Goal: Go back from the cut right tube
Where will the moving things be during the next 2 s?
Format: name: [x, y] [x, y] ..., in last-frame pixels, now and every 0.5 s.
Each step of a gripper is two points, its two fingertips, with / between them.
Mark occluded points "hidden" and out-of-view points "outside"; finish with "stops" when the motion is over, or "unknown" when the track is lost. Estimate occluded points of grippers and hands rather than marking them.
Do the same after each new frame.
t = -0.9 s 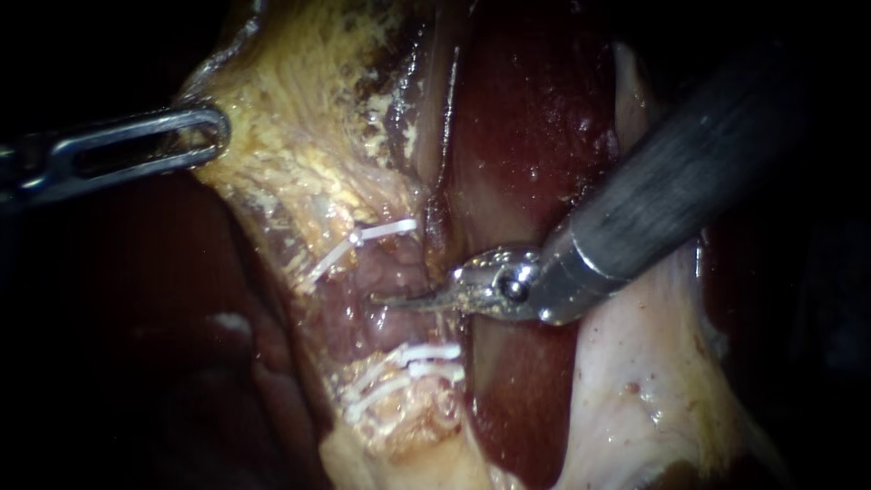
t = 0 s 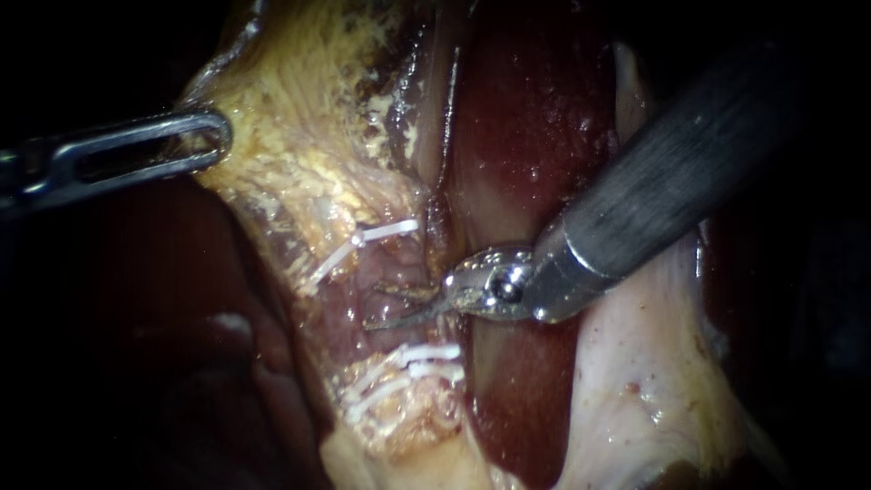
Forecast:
yellowish gallbladder tissue: [318, 125] [318, 125] [320, 127] [342, 132] [373, 136]
left gripper: [231, 131]/[229, 142] [228, 132]/[225, 143] [229, 134]/[226, 145] [275, 141]/[271, 154] [338, 148]/[332, 163]
right gripper: [376, 287]/[363, 327] [413, 291]/[420, 350] [461, 272]/[478, 346] [503, 237]/[517, 316] [509, 235]/[520, 313]

